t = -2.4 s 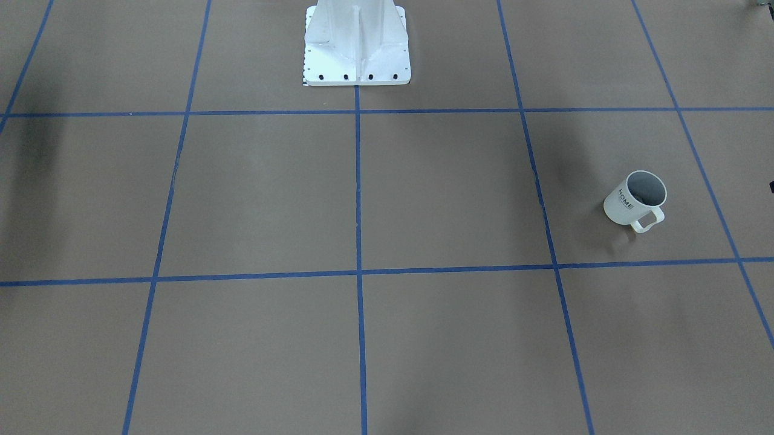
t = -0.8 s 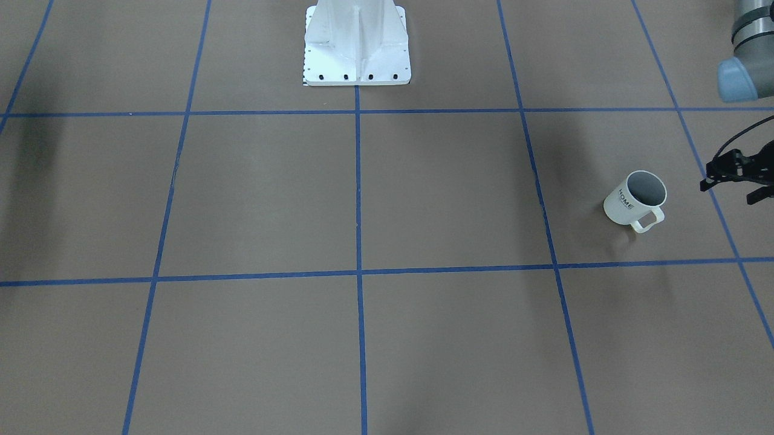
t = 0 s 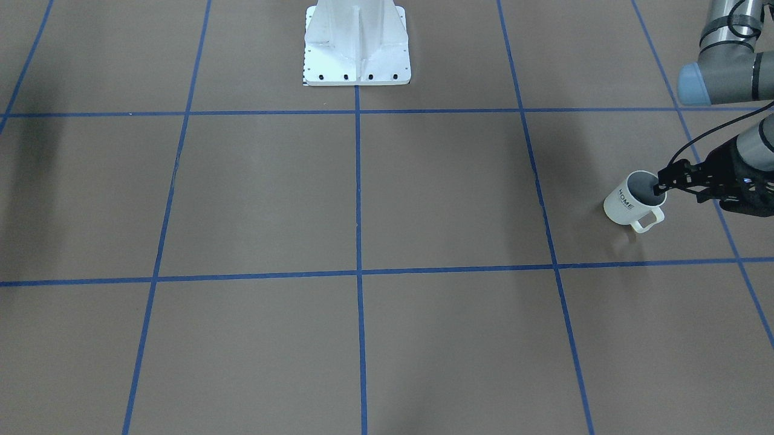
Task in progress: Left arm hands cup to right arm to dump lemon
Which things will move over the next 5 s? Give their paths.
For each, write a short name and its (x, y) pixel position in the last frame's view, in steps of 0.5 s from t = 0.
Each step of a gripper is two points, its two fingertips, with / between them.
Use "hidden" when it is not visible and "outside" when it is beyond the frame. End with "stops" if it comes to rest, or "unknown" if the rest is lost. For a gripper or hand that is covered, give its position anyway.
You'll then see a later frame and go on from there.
white mug: (635, 201) (629, 201) (621, 202) (561, 206) (510, 209) (472, 207) (433, 206) (395, 203) (358, 195) (343, 186) (334, 183)
yellow lemon: hidden hidden hidden hidden hidden hidden hidden (393, 207) (355, 198) (340, 187) (331, 183)
left gripper: outside outside outside outside (69, 224)/(120, 206) (155, 206)/(201, 187) (241, 188)/(282, 169) (298, 179)/(337, 160) (298, 186)/(341, 170) (293, 184)/(339, 173) (294, 181)/(340, 172)
right gripper: (654, 190)/(699, 199) (648, 191)/(674, 198) (639, 192)/(647, 196) (579, 196)/(588, 200) (527, 198)/(536, 201) (487, 196)/(496, 200) (447, 194)/(456, 198) (407, 191)/(415, 194) (363, 183)/(372, 185) (348, 175)/(357, 178) (340, 172)/(348, 175)

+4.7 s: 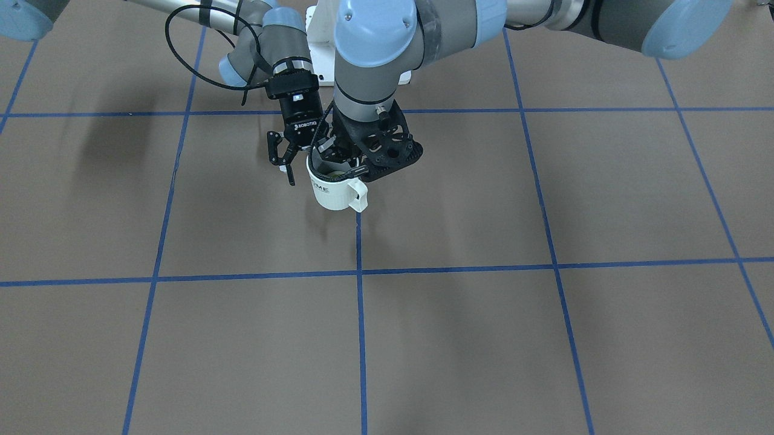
white mug: (336, 182) (332, 184) (329, 180) (325, 177) (323, 175) (321, 173) (319, 171) (317, 171) (306, 169) (280, 167) (143, 174)
yellow lemon: (334, 182) (329, 184) (326, 180) (323, 177) (321, 174) (318, 172) (317, 170) (317, 169) (307, 170) (295, 172) hidden
left gripper: (291, 184)/(337, 174) (296, 178)/(342, 170) (297, 178)/(342, 169) (297, 178)/(342, 169) (297, 181)/(340, 171) (296, 184)/(338, 174) (295, 186)/(337, 176) (294, 187)/(335, 176) (285, 188)/(329, 178) (261, 190)/(310, 180) (135, 195)/(184, 185)
right gripper: (342, 172)/(351, 174) (338, 173)/(346, 175) (335, 170)/(344, 172) (333, 167)/(341, 169) (329, 165)/(340, 167) (326, 163)/(338, 164) (319, 162)/(340, 162) (307, 163)/(347, 159) (307, 148)/(356, 143) (311, 132)/(366, 125) (322, 145)/(378, 133)

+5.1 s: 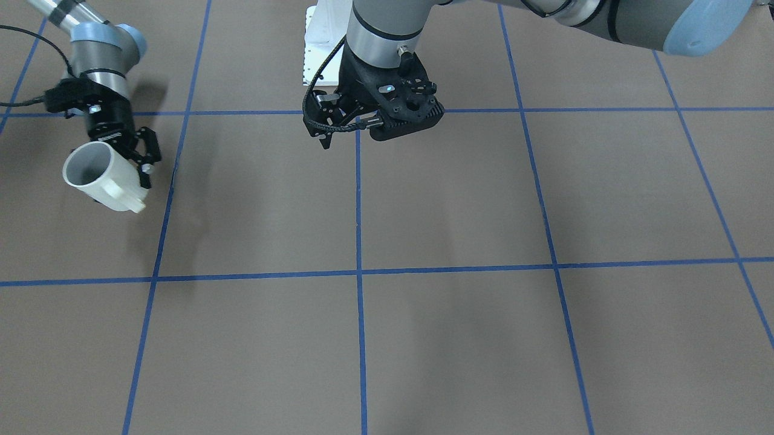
right gripper: (325, 149)/(381, 135) (329, 152)/(384, 138) (331, 154)/(386, 140) (332, 155)/(387, 141) (333, 156)/(388, 142) (335, 160)/(391, 144) (337, 164)/(393, 146) (339, 168)/(395, 148) (341, 170)/(397, 151) stops

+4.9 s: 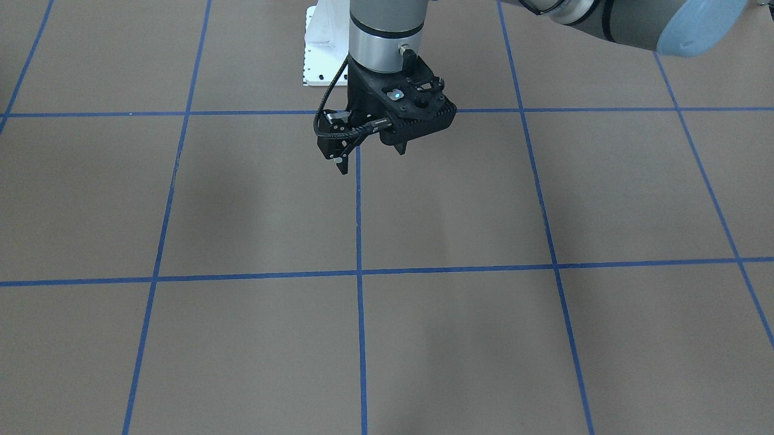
white mug: hidden hidden hidden hidden hidden (264, 196) (309, 189) (342, 183) (350, 176) (354, 170) (354, 167)
left gripper: outside outside outside outside outside (259, 205)/(299, 202) (295, 202)/(338, 196) (321, 198)/(367, 191) (328, 194)/(375, 187) (332, 189)/(380, 183) (332, 185)/(380, 179)
right gripper: (345, 174)/(402, 155) (339, 170)/(397, 149) (335, 166)/(393, 146) (332, 163)/(390, 144) (333, 165)/(391, 146) (334, 167)/(393, 147) (347, 169)/(405, 150) (356, 166)/(409, 150) (359, 155)/(399, 144) (360, 147)/(391, 140) (360, 145)/(386, 141)

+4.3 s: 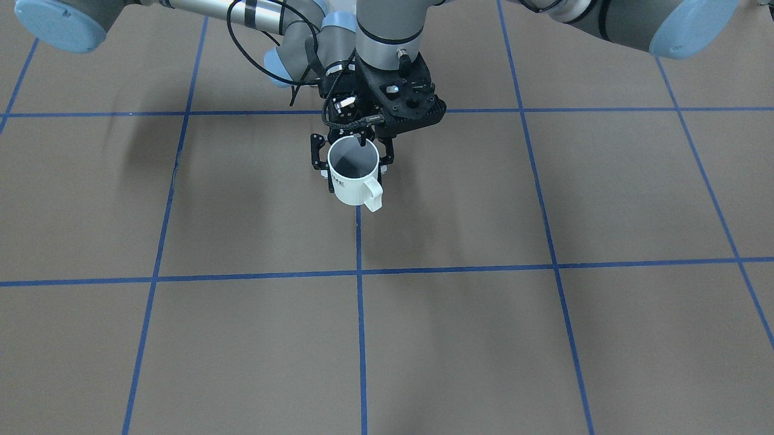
white mug: (354, 172) (354, 168) (354, 164) (354, 161) (353, 161) (354, 161) (352, 158) (349, 154) (375, 152) (431, 151) (492, 156)
left gripper: (331, 191)/(380, 185) (332, 187)/(380, 181) (332, 183)/(381, 177) (333, 179)/(381, 173) (332, 180)/(380, 173) (332, 180)/(381, 173) (329, 180)/(379, 174) (325, 181)/(376, 177) (307, 189)/(359, 184) (273, 205)/(325, 195) (249, 216)/(301, 204)
right gripper: (360, 147)/(393, 140) (360, 146)/(388, 141) (360, 144)/(383, 142) (360, 143)/(378, 143) (361, 142)/(374, 143) (363, 141)/(373, 143) (364, 138)/(373, 139) (365, 134)/(373, 135) (394, 132)/(401, 133) (451, 133)/(459, 135) (515, 139)/(522, 141)

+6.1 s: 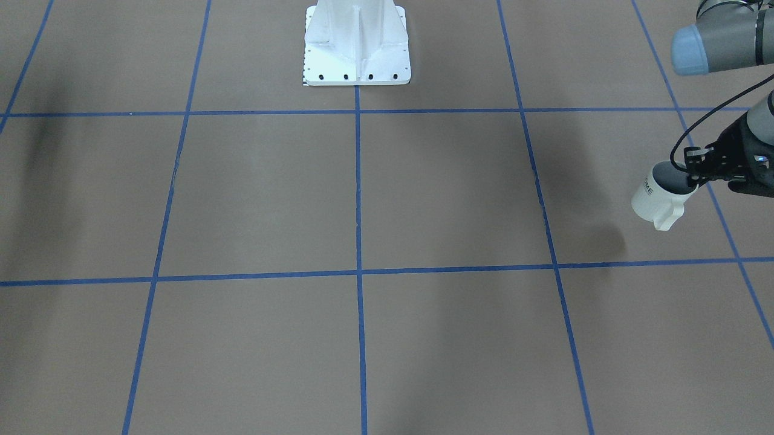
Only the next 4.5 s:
right gripper: (689, 182)/(698, 185) (678, 182)/(687, 185) (674, 182)/(683, 185) (696, 179)/(714, 184) (725, 175)/(755, 184) outside outside outside outside outside

